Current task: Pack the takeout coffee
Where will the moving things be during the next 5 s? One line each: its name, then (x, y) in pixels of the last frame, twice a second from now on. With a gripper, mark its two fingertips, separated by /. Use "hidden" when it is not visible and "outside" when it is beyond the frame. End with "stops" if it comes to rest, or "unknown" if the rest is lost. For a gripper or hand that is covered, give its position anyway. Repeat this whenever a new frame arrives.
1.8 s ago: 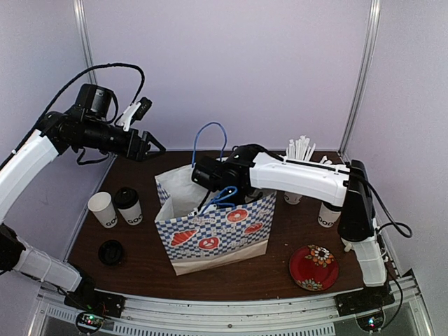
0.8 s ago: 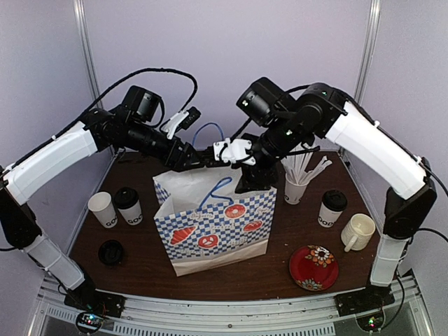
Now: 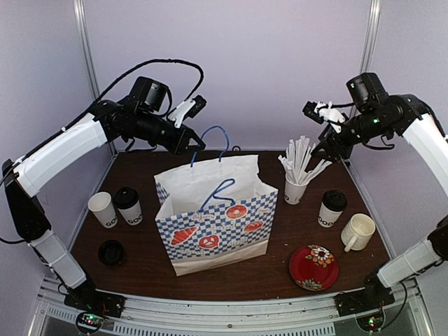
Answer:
blue checkered paper bag: (215, 215) (213, 205) stops
white coffee cup with black lid: (332, 208) (332, 208) (332, 208) (332, 208) (332, 208) (332, 208) (333, 208) (338, 202) (347, 180) (329, 169) (311, 158)
robot's left gripper: (204, 147)/(204, 147) (204, 136)/(211, 140) (182, 123)/(197, 133) (177, 128)/(192, 139) (177, 128)/(192, 139) (177, 128)/(192, 139) (177, 128)/(193, 140) (178, 128)/(193, 140) (188, 132)/(203, 143) (194, 124)/(208, 131) (208, 127)/(212, 128)
robot's right gripper: (312, 155)/(320, 139) (339, 195)/(346, 180) (335, 203)/(338, 186) (333, 204)/(336, 188) (334, 207)/(337, 190) (335, 207)/(338, 191) (334, 206)/(338, 192) (340, 201)/(344, 187) (353, 180)/(359, 164) (355, 171)/(362, 154) (330, 161)/(333, 143)

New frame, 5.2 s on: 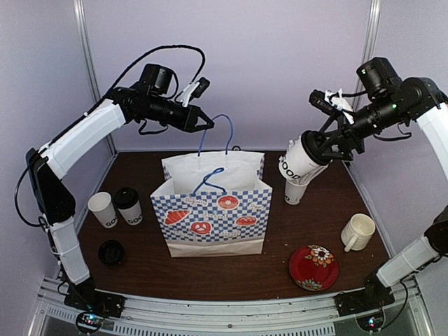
blue checkered paper bag: (213, 204) (207, 197) (205, 195) (209, 201) (218, 233) (214, 222) (209, 225) (205, 229) (202, 231) (205, 230) (208, 228)
white coffee cup with black lid: (305, 155) (257, 164) (227, 182) (238, 205) (250, 224) hidden hidden hidden hidden hidden (230, 198)
brown cardboard cup carrier: hidden (218, 211) (218, 209) (216, 215) (214, 233) (216, 234) hidden hidden hidden hidden (211, 224)
robot's left gripper: (212, 126)/(212, 126) (204, 121)/(204, 121) (204, 124)/(204, 124) (189, 117)/(199, 120) (171, 125)/(185, 131) (169, 125)/(184, 132) (175, 134)/(188, 140) (181, 162)/(191, 175) (187, 166)/(204, 184) (193, 179)/(215, 204) (192, 181)/(212, 200)
robot's right gripper: (317, 155)/(319, 136) (270, 152)/(269, 129) (235, 188)/(233, 160) (244, 217)/(238, 189) (260, 233)/(251, 205) (248, 227)/(239, 198) (244, 236)/(235, 209) (246, 245)/(237, 218) (242, 231)/(237, 203) (235, 206)/(235, 177) (233, 206)/(234, 178)

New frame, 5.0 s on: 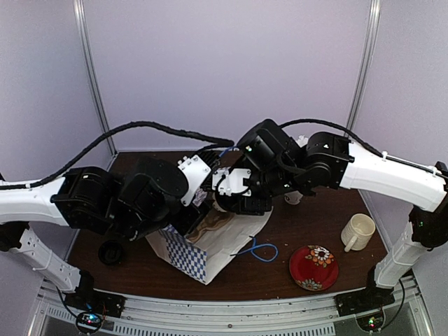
blue checkered paper bag: (208, 228) (208, 227) (208, 226) (203, 218) (213, 220) (218, 218) (218, 220) stops
white coffee cup with black lid: (230, 198) (228, 196) (230, 195) (234, 209) (245, 224) (249, 225) (245, 236) hidden hidden hidden hidden
brown cardboard cup carrier: (211, 224) (211, 223) (211, 223) (210, 217) (215, 222) (220, 227) stops
robot's left gripper: (193, 182)/(212, 201) (194, 185)/(210, 200) (198, 193)/(208, 202) (198, 190)/(198, 190) (203, 190)/(203, 190) (203, 189)/(203, 189) (200, 188)/(201, 189) (198, 181)/(204, 194) (201, 184)/(208, 196) (203, 185)/(209, 198) (205, 184)/(211, 197)
robot's right gripper: (233, 206)/(234, 178) (234, 204)/(236, 176) (234, 203)/(236, 176) (242, 216)/(240, 188) (260, 232)/(250, 203) (261, 235)/(248, 206) (250, 249)/(236, 220) (250, 233)/(237, 205) (252, 231)/(240, 207) (251, 223)/(241, 199) (251, 227)/(240, 203)

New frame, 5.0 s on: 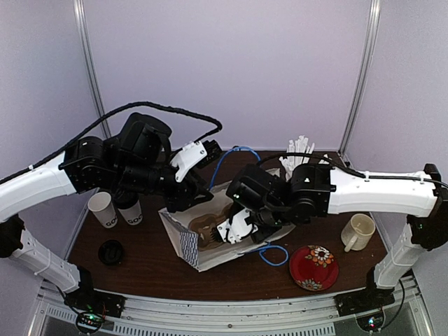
blue checkered paper bag: (221, 220) (220, 215) (218, 209) (216, 209) (216, 209) (215, 209) (218, 215) (217, 217) (214, 214) (216, 219) (216, 224)
robot's left gripper: (205, 184)/(211, 197) (204, 186)/(211, 199) (201, 185)/(208, 198) (196, 177)/(207, 197) (192, 165)/(206, 187) (191, 162)/(205, 185) (154, 119)/(174, 138) (172, 159)/(187, 166) (189, 177)/(202, 182) (198, 183)/(209, 187) (209, 188)/(216, 190)
robot's right gripper: (251, 228)/(240, 204) (247, 226)/(236, 203) (242, 221)/(233, 198) (239, 220)/(230, 197) (237, 220)/(230, 197) (235, 221)/(230, 198) (234, 223)/(228, 200) (233, 223)/(227, 200) (231, 223)/(225, 200) (231, 224)/(224, 201) (234, 226)/(226, 203)

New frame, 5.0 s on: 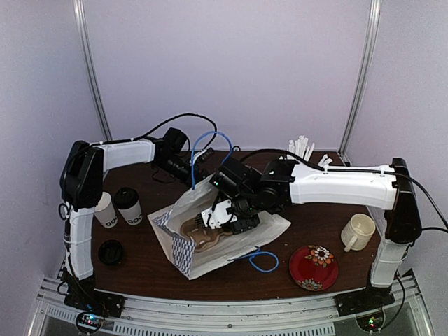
blue checkered paper bag: (216, 225) (213, 222) (212, 220) (215, 229) (206, 213) (209, 209) (204, 203) (203, 202) (203, 212) (203, 219) (205, 220)
brown cardboard cup carrier: (211, 228) (212, 229) (213, 230) (214, 232) (212, 229) hidden hidden hidden hidden hidden (212, 239)
robot's left gripper: (210, 188)/(217, 190) (214, 182)/(220, 182) (219, 190)/(224, 188) (226, 192)/(229, 190) (219, 186)/(223, 184) (209, 179)/(214, 176) (169, 140)/(178, 139) (160, 136)/(169, 135) (156, 140)/(166, 141) (154, 139)/(164, 139) (152, 139)/(161, 139)
robot's right gripper: (234, 226)/(226, 203) (233, 224)/(225, 201) (234, 224)/(225, 201) (237, 228)/(227, 205) (236, 226)/(226, 204) (238, 218)/(228, 196) (230, 210)/(223, 189) (225, 208)/(219, 189) (229, 217)/(221, 198) (232, 224)/(223, 204) (229, 223)/(222, 203)

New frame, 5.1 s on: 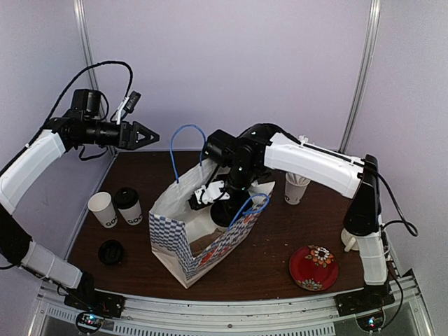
blue checkered paper bag: (206, 220) (202, 218) (201, 217) (203, 212) (208, 205) (214, 236) (212, 227) (211, 221) (214, 232) (217, 237) (218, 236)
white coffee cup with black lid: (225, 216) (222, 216) (221, 216) (225, 214) (232, 211) (239, 229) (238, 226) (237, 221) (239, 227) hidden hidden
brown cardboard cup carrier: (212, 239) hidden hidden hidden (212, 220) (214, 230) (213, 229) (212, 227) (213, 230) (214, 233) (214, 234)
robot's left gripper: (150, 138)/(159, 139) (163, 155)/(171, 162) (159, 161)/(171, 169) (195, 139)/(195, 139) (216, 158)/(217, 158) (205, 188)/(205, 188) (209, 182)/(209, 182) (218, 180)/(218, 181) (215, 172)/(215, 172) stops
robot's right gripper: (229, 223)/(221, 201) (229, 214)/(220, 184) (229, 207)/(222, 175) (245, 170)/(244, 137) (286, 141)/(291, 112) (290, 157)/(294, 131) (288, 156)/(285, 135) (263, 218)/(254, 200) (246, 234)/(236, 216) (248, 241)/(234, 222) (248, 238)/(235, 221)

